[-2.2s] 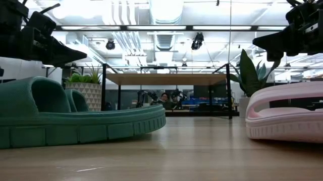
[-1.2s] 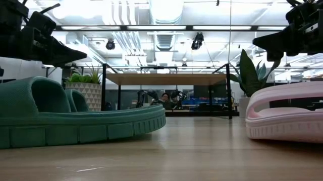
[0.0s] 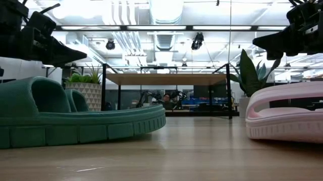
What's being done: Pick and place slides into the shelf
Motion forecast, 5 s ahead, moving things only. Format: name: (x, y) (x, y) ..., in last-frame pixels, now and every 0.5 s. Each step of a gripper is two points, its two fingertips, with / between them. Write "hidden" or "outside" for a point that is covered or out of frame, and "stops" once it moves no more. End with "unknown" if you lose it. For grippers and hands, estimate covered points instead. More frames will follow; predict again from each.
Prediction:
robot's left gripper: (83, 58)/(83, 58) (83, 58)/(83, 58) (83, 58)/(83, 58) (84, 40)/(84, 40) (80, 18)/(80, 18) (82, 21)/(82, 21) (87, 18)/(87, 18) (86, 3)/(86, 3) (84, 2)/(84, 2) (86, 5)/(86, 5) (88, 7)/(88, 7)
robot's right gripper: (252, 42)/(252, 42) (252, 43)/(252, 43) (252, 42)/(252, 42) (252, 39)/(252, 39) (252, 32)/(252, 32) (254, 19)/(254, 19) (257, 4)/(256, 5) outside outside outside outside

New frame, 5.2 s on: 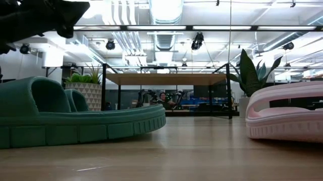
pink slide sandal: (292, 113) (292, 113) (292, 113) (291, 113) (289, 114) (288, 114) (282, 92) (225, 42) (196, 17) (190, 12) (179, 17)
robot's left gripper: (90, 10)/(90, 10) (93, 15)/(93, 15) (93, 15)/(93, 15) (93, 15)/(93, 15) (94, 16)/(94, 16) (94, 16)/(94, 16) (94, 16)/(94, 16) (94, 17)/(94, 17) (94, 16)/(94, 16) (93, 14)/(93, 14) (88, 5)/(88, 5)
robot's right gripper: outside outside outside/(292, 73) (302, 117)/(277, 91) (292, 116)/(276, 98) (283, 108)/(282, 107) (258, 80)/(257, 79) (207, 2)/(207, 2) outside outside outside

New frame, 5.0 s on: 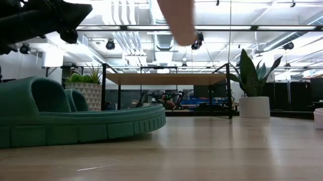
pink slide sandal: (179, 17) (135, 13) (131, 29) (132, 42) (134, 58) (131, 63) (127, 66) (126, 67) stops
robot's left gripper: (88, 5)/(88, 5) (86, 4)/(86, 4) (82, 4)/(82, 4) stops
robot's right gripper: outside outside (134, 13)/(134, 13) (135, 26)/(135, 26) (134, 43)/(134, 43) (130, 49)/(130, 49) (127, 52)/(127, 52) (127, 57)/(127, 57) (125, 54)/(125, 54) (125, 55)/(125, 54) (124, 58)/(125, 51)

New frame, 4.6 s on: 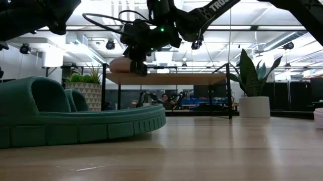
robot's right gripper: (125, 56)/(125, 53) (125, 58)/(126, 50) (125, 58)/(126, 50) (121, 52)/(122, 47) (131, 40)/(133, 39) (169, 37)/(169, 38) (192, 16)/(190, 20) outside outside outside outside

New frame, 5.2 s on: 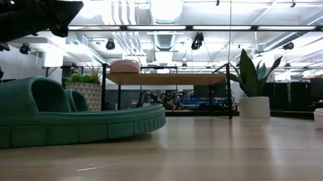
pink slide sandal: (319, 118) (319, 118) (319, 118) (319, 118) (319, 118) (319, 118) (319, 102) (314, 73) (273, 24) (197, 21) (183, 19)
robot's left gripper: (83, 8)/(83, 8) (83, 8)/(83, 8) (83, 8)/(83, 8) (83, 8)/(83, 8) (83, 8)/(83, 8) (83, 8)/(83, 8) (83, 8)/(83, 8) (83, 8)/(83, 8) (83, 8)/(83, 8) (93, 13)/(92, 14) outside/(127, 9)
robot's right gripper: outside outside outside outside outside outside outside outside outside (195, 8)/(194, 8) (179, 5)/(179, 5)

